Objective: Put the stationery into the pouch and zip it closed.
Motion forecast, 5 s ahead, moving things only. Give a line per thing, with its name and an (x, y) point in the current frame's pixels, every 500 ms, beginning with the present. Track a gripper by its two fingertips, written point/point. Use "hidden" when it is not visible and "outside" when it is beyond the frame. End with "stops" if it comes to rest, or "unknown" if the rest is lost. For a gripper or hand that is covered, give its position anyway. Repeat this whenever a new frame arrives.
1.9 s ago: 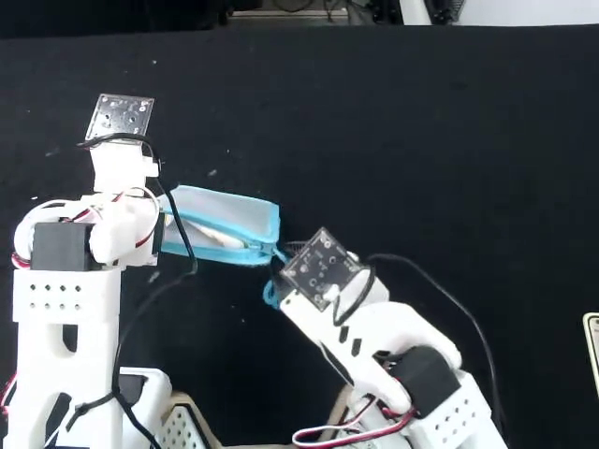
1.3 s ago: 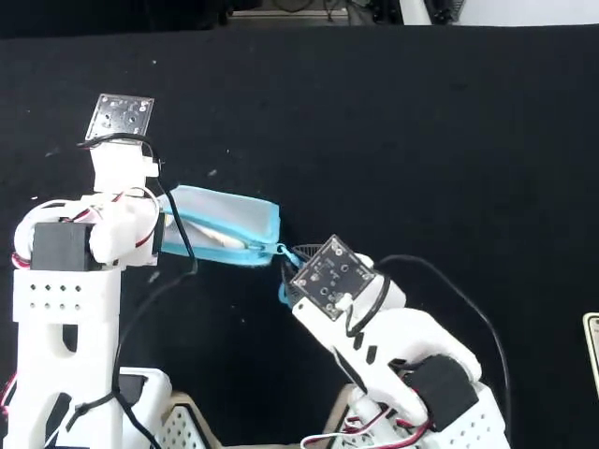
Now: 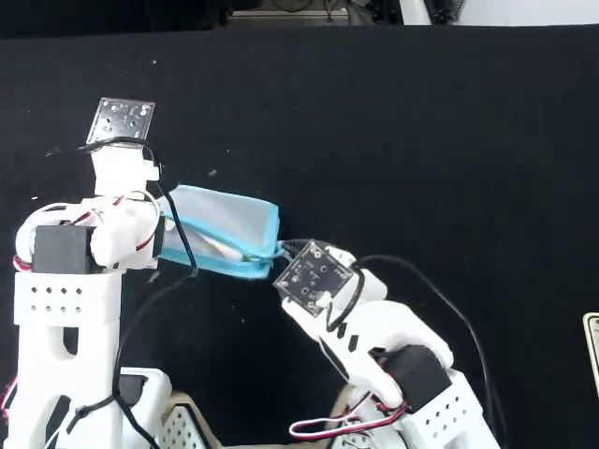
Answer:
translucent pouch with blue zipper: (212, 227) (212, 226) (212, 225) (212, 225) (212, 225) (212, 225) (212, 225) (213, 224) (213, 219) (209, 207) (197, 203)
left gripper: (149, 217)/(156, 220) (149, 217)/(156, 220) (149, 217)/(157, 220) (149, 217)/(157, 220) (150, 217)/(157, 220) (150, 217)/(157, 220) (150, 217)/(157, 220) (150, 217)/(157, 220) (149, 214)/(156, 217) (141, 200)/(149, 202) (125, 192)/(134, 193)
right gripper: (276, 249)/(281, 242) (276, 258)/(290, 242) (275, 262)/(292, 241) (272, 264)/(288, 241) (271, 263)/(286, 239) (274, 258)/(287, 237) (276, 253)/(288, 234) (278, 248)/(284, 239) (285, 236)/(292, 226) (271, 210)/(278, 199) (250, 191)/(257, 182)

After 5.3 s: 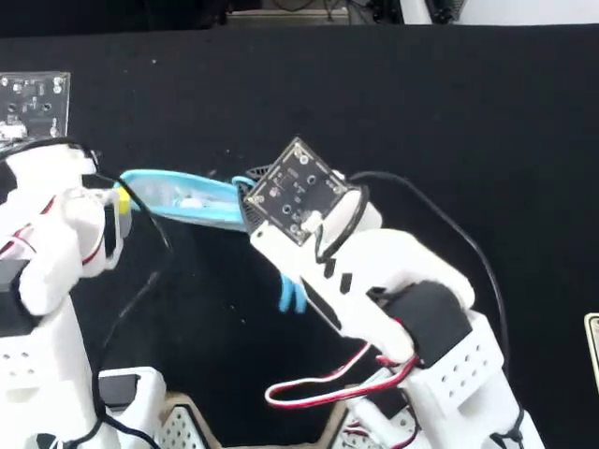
translucent pouch with blue zipper: (190, 200) (187, 213) (187, 203) (192, 204) (200, 210) (204, 188) (197, 191) (192, 206) (191, 209) (194, 193) (197, 177)
left gripper: (116, 187)/(124, 188) (128, 216)/(137, 218) (110, 189)/(127, 189) (75, 186)/(120, 186) (134, 224)/(175, 234) (128, 166)/(160, 168) (133, 193)/(166, 191) (181, 237)/(221, 257) (194, 244)/(237, 271) (175, 235)/(223, 254) (156, 225)/(208, 238)
right gripper: (238, 181)/(245, 172) (233, 182)/(240, 173) (233, 186)/(240, 178) (235, 188)/(241, 180) (239, 199)/(245, 191) (232, 232)/(239, 223) (220, 224)/(227, 214) (211, 220)/(218, 210) (210, 221)/(217, 210) stops

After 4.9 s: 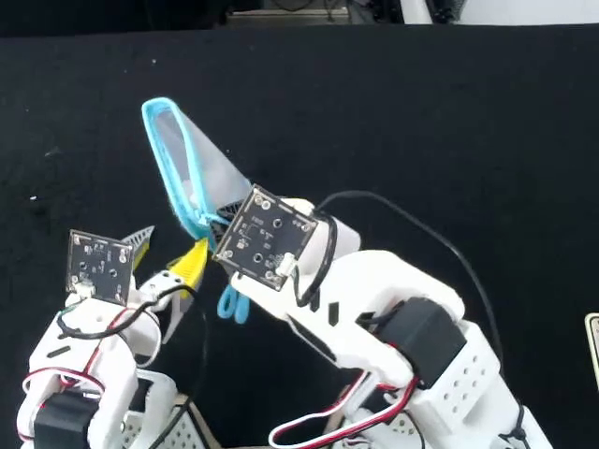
translucent pouch with blue zipper: (197, 177) (195, 178) (200, 181) (202, 185) (199, 191) (199, 196) stops
left gripper: (154, 225)/(208, 238) (161, 222)/(211, 239) (166, 220)/(216, 239) (167, 220)/(216, 240) (165, 222)/(218, 238) stops
right gripper: (210, 222)/(217, 211) (212, 239)/(219, 230) (230, 254)/(241, 227) (219, 281)/(232, 247) (212, 273)/(235, 244) (223, 260)/(236, 239) (232, 256)/(247, 235) (226, 282)/(249, 250) (217, 282)/(244, 255) (214, 272)/(242, 248) (221, 266)/(246, 243)

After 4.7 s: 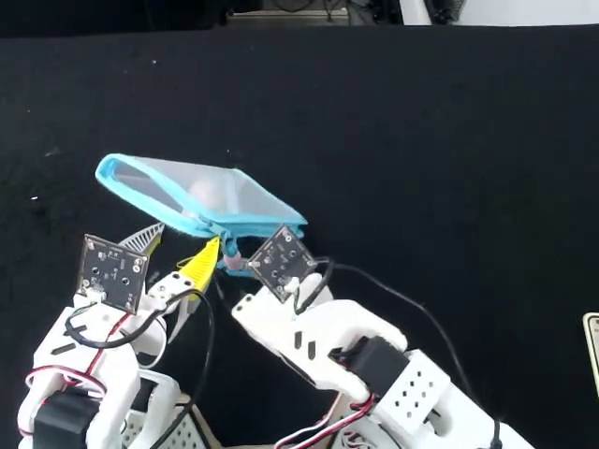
translucent pouch with blue zipper: (200, 197) (200, 197) (200, 197) (199, 197) (194, 201) (193, 202) (194, 199) (196, 195) (200, 207) (203, 226) (202, 223)
left gripper: (165, 222)/(219, 236) (166, 222)/(220, 236) (168, 222)/(222, 237) (169, 222)/(223, 238) (177, 224)/(230, 241) (167, 219)/(218, 233) (159, 218)/(209, 231) (153, 219)/(202, 231) (167, 233)/(214, 252) (181, 250)/(227, 274) (164, 247)/(215, 262)
right gripper: (213, 271)/(242, 247) (227, 262)/(249, 240) (240, 253)/(255, 234) (253, 243)/(261, 227) (244, 219)/(255, 202) (234, 215)/(247, 196) (223, 224)/(236, 205) (212, 234)/(225, 215) (205, 240)/(218, 221) stops

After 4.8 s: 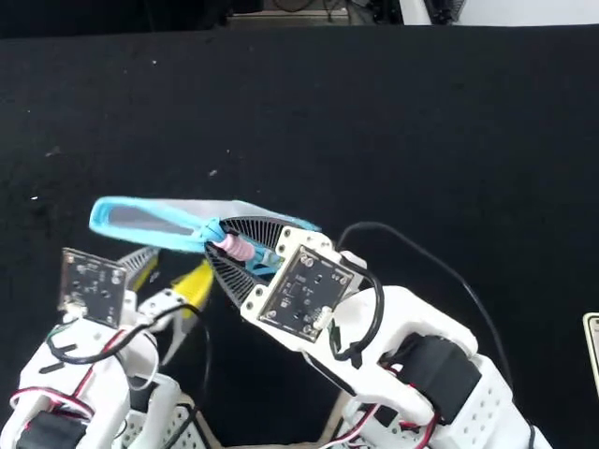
translucent pouch with blue zipper: (202, 224) (201, 221) (200, 217) (201, 214) (205, 212) (210, 209) (213, 207) (214, 206) (216, 204) (216, 208) (215, 216)
left gripper: (161, 245)/(212, 258) (168, 251)/(219, 268) (175, 257)/(227, 278) (177, 258)/(229, 281) (169, 253)/(221, 273) (161, 247)/(213, 266) (162, 243)/(209, 260) (177, 240)/(212, 254) (192, 238)/(214, 248) (197, 240)/(213, 250) (196, 246)/(211, 257)
right gripper: (205, 240)/(218, 221) (210, 240)/(222, 220) (216, 239)/(226, 219) (219, 238)/(228, 219) (219, 237)/(229, 218) (219, 236)/(229, 217) (219, 235)/(229, 216) (219, 235)/(228, 215) (218, 234)/(227, 214) (232, 215)/(242, 197) (256, 184)/(268, 167)

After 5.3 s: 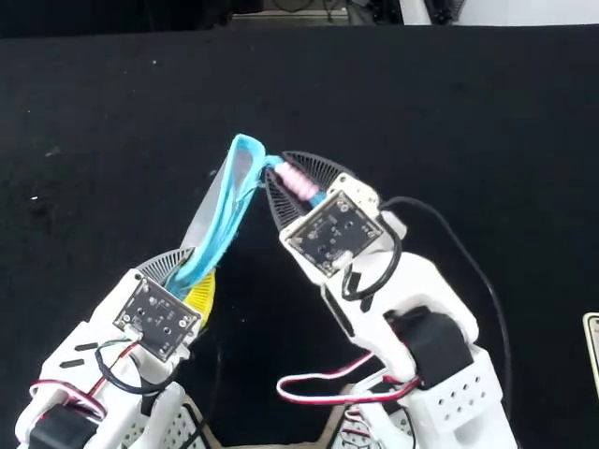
translucent pouch with blue zipper: (214, 219) (219, 221) (218, 220) (166, 193) (113, 166) (79, 131) (180, 140) (219, 193) (222, 207) (223, 213) (223, 213)
left gripper: (196, 248)/(211, 260) (197, 248)/(212, 260) (197, 247)/(212, 259) (150, 224)/(169, 232) (104, 201)/(127, 205) (78, 168)/(101, 170) (187, 165)/(203, 168) (228, 202)/(271, 218) (172, 225)/(204, 237) (152, 245)/(176, 254) (157, 264)/(173, 269)
right gripper: (267, 168)/(281, 152) (293, 133)/(310, 119) (285, 123)/(303, 109) (303, 159)/(320, 149) (321, 194)/(337, 188) (336, 239)/(350, 234) (329, 265)/(344, 260) (328, 269)/(343, 264) (329, 270)/(343, 264) (338, 272)/(350, 267) (351, 274)/(362, 270)

